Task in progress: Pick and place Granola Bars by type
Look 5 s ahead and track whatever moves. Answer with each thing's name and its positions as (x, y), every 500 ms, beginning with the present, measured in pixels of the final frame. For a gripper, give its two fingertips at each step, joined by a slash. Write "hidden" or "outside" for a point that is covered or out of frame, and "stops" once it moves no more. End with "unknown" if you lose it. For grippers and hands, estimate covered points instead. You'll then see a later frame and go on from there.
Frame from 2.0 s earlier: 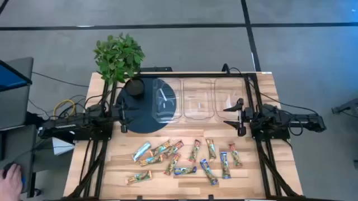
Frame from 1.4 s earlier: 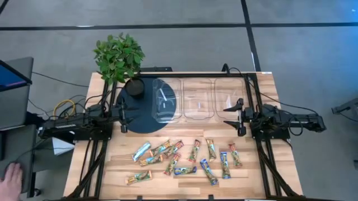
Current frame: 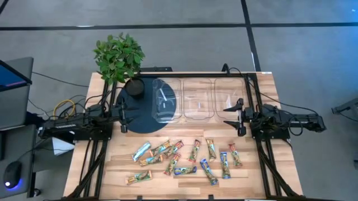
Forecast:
robot's left gripper: (140, 109)/(141, 115) (140, 109)/(141, 115) (140, 109)/(141, 115) (140, 109)/(141, 115) (140, 109)/(141, 115) (140, 109)/(141, 115) (139, 108)/(140, 114) (138, 104)/(139, 110) (135, 98)/(138, 103) (135, 98)/(137, 104) (137, 108)/(137, 115)
robot's right gripper: (223, 121)/(223, 111) (223, 121)/(223, 111) (223, 121)/(223, 111) (223, 121)/(223, 111) (223, 121)/(223, 111) (223, 121)/(223, 111) (223, 121)/(223, 111) (224, 120)/(223, 110) (227, 116)/(226, 106) (227, 109)/(227, 101) (226, 117)/(224, 107)

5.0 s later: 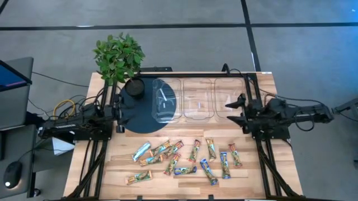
red-ended granola bar: (235, 155) (235, 155) hidden hidden hidden hidden hidden hidden hidden (227, 152) hidden
robot's left gripper: (137, 108)/(137, 115) (137, 117)/(136, 124) stops
robot's right gripper: (226, 117)/(224, 107) (204, 125)/(207, 116) (218, 135)/(225, 128) (229, 150)/(238, 145) (230, 155)/(238, 151) (232, 157)/(241, 153) (232, 157)/(238, 155) (234, 156)/(237, 155) (233, 155)/(235, 154) (227, 156)/(229, 154) (226, 136)/(228, 134)

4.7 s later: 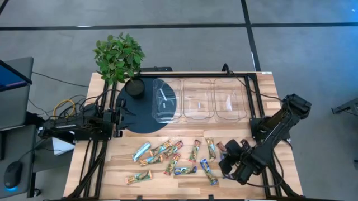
red-ended granola bar: (227, 152) hidden hidden hidden (221, 99) stops
robot's right gripper: (223, 153)/(225, 151) (229, 121)/(232, 119) (231, 96)/(234, 95) (225, 93)/(228, 92) (223, 98)/(225, 97) (220, 101)/(222, 100) (218, 101)/(223, 99) (218, 100)/(224, 98) (215, 118)/(218, 114) (202, 149)/(203, 144) (195, 156)/(194, 151)

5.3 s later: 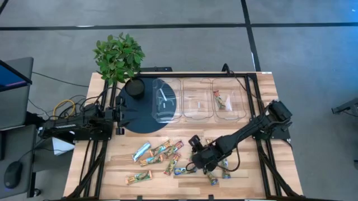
robot's right gripper: (196, 156)/(193, 152) (197, 155)/(192, 150) (197, 154)/(191, 148) (197, 153)/(192, 148) (197, 149)/(194, 145) (196, 152)/(195, 149) (193, 158)/(193, 157) (194, 158)/(193, 154) (195, 164)/(193, 158) (195, 163)/(193, 157) (195, 158)/(194, 154)

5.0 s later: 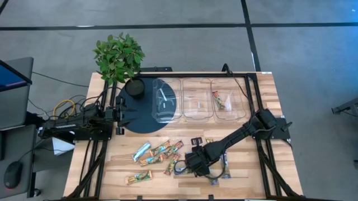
red-ended granola bar with blue back: (194, 152) (194, 151) hidden hidden hidden hidden hidden hidden hidden (229, 108) (236, 97)
robot's right gripper: (195, 158)/(194, 154) (193, 158)/(193, 157) (193, 160)/(192, 151) (197, 158)/(196, 149) (196, 155)/(196, 152) (197, 154)/(197, 152) (198, 151)/(198, 148) (198, 148)/(198, 145) (212, 133)/(213, 131) (229, 109)/(230, 108) (236, 98)/(238, 97)

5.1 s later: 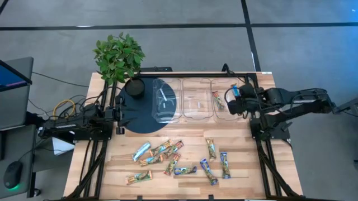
red-ended granola bar with blue back: (237, 94) (229, 94) (224, 99) stops
robot's left gripper: (137, 110)/(137, 117) (137, 109)/(138, 116) (137, 109)/(138, 116) (138, 113)/(138, 120) (140, 127)/(137, 134) (152, 129)/(151, 136) (160, 140)/(160, 146) (149, 148)/(150, 154) (143, 146)/(145, 151) stops
robot's right gripper: (236, 97)/(237, 96) (227, 95)/(229, 95) (224, 98)/(227, 96) (220, 99)/(225, 95) (220, 125)/(220, 119) (215, 140)/(214, 134) (211, 135)/(211, 131) stops

